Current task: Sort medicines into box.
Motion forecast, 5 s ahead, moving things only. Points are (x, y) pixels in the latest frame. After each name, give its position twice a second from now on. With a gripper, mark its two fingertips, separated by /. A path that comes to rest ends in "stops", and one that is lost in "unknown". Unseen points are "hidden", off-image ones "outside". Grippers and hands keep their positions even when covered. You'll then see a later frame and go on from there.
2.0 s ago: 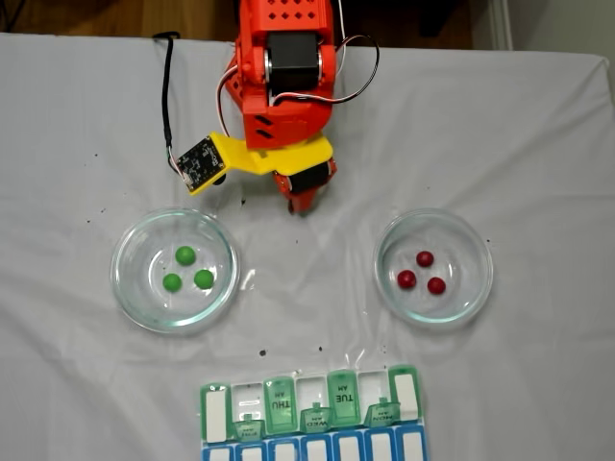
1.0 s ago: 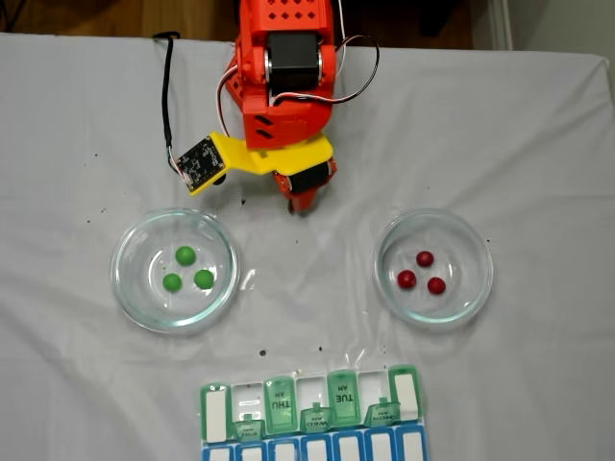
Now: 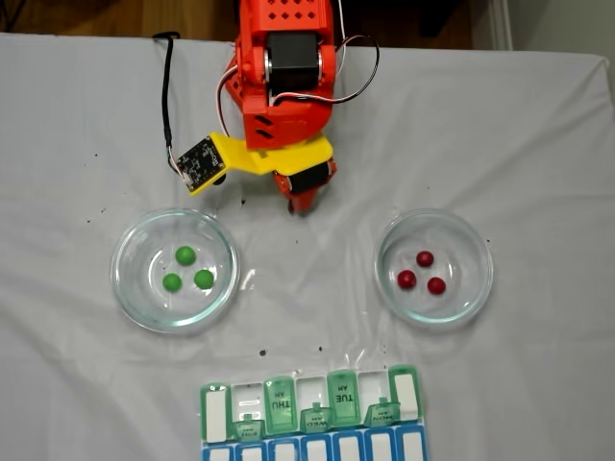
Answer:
gripper: (284, 198)/(284, 198) (284, 198)/(284, 198) (284, 198)/(284, 198) (284, 199)/(284, 199) (322, 239)/(322, 239) (415, 242)/(415, 242) (443, 260)/(443, 260) (431, 258)/(435, 261) (415, 250)/(423, 257) (407, 240)/(437, 258) (408, 248)/(439, 263)

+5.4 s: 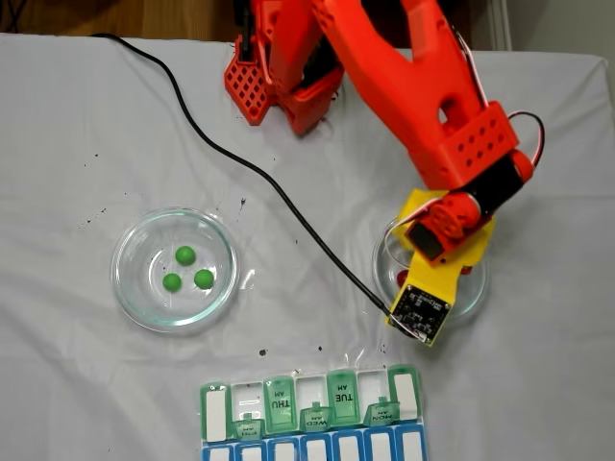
gripper: (409, 254)/(440, 269) (402, 253)/(432, 267) (406, 256)/(415, 260) (430, 318)/(438, 327) (368, 367)/(372, 378) (378, 389)/(383, 400) (366, 387)/(383, 428) (424, 314)/(425, 315) (421, 262)/(436, 278) (424, 265)/(447, 289) (421, 272)/(445, 297)

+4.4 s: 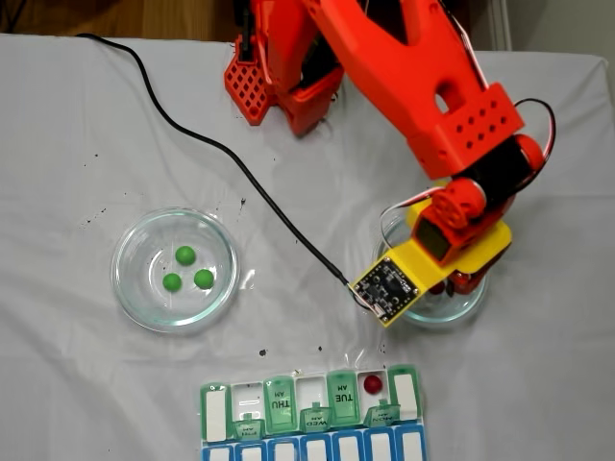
gripper: (426, 264)/(448, 287) (424, 273)/(447, 297) (418, 274)/(437, 295) (414, 268)/(421, 276) (399, 293)/(405, 304) (334, 365)/(338, 377) (329, 385)/(332, 398) (324, 371)/(329, 383) (305, 395)/(311, 407) (310, 401)/(315, 413) (323, 375)/(331, 386)

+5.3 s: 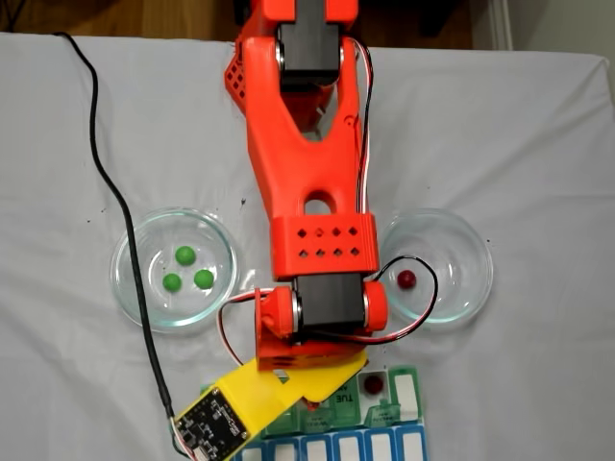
gripper: (297, 366)/(304, 376) (304, 390)/(311, 402) (313, 390)/(336, 429) (361, 356)/(362, 357) (394, 272)/(403, 283) (394, 257)/(413, 283) (391, 265)/(410, 291) (389, 264)/(399, 278) (390, 259)/(398, 269) (394, 307)/(403, 319) (281, 362)/(286, 375)

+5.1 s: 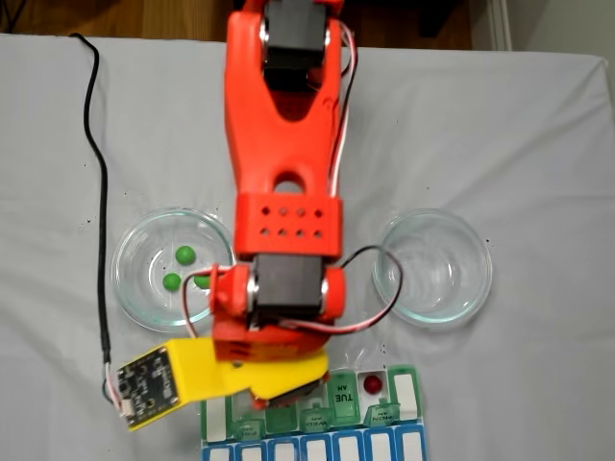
gripper: (269, 371)/(274, 386) (246, 384)/(252, 398) (242, 403)/(247, 417) (239, 392)/(247, 412) (211, 345)/(211, 345) (183, 270)/(183, 270) (193, 251)/(202, 269) (182, 261)/(193, 290) (187, 257)/(198, 283) (194, 266)/(205, 292) (202, 269)/(214, 297)

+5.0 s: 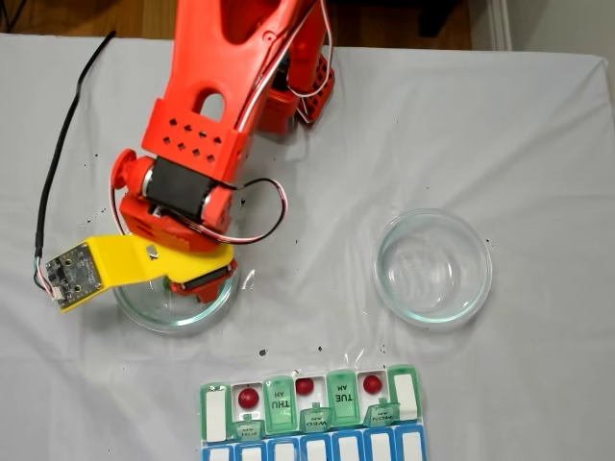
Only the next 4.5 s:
green round pill: hidden hidden hidden hidden (225, 324) (333, 364) (368, 378) (372, 390) (371, 403) (367, 402)
gripper: (202, 269)/(214, 297) (209, 269)/(218, 287) (211, 267)/(218, 282) (211, 267)/(216, 278) (234, 321)/(236, 334) (345, 363)/(350, 374) (368, 375)/(374, 386) (370, 380)/(375, 390) (368, 379)/(383, 407) (320, 328)/(321, 328)

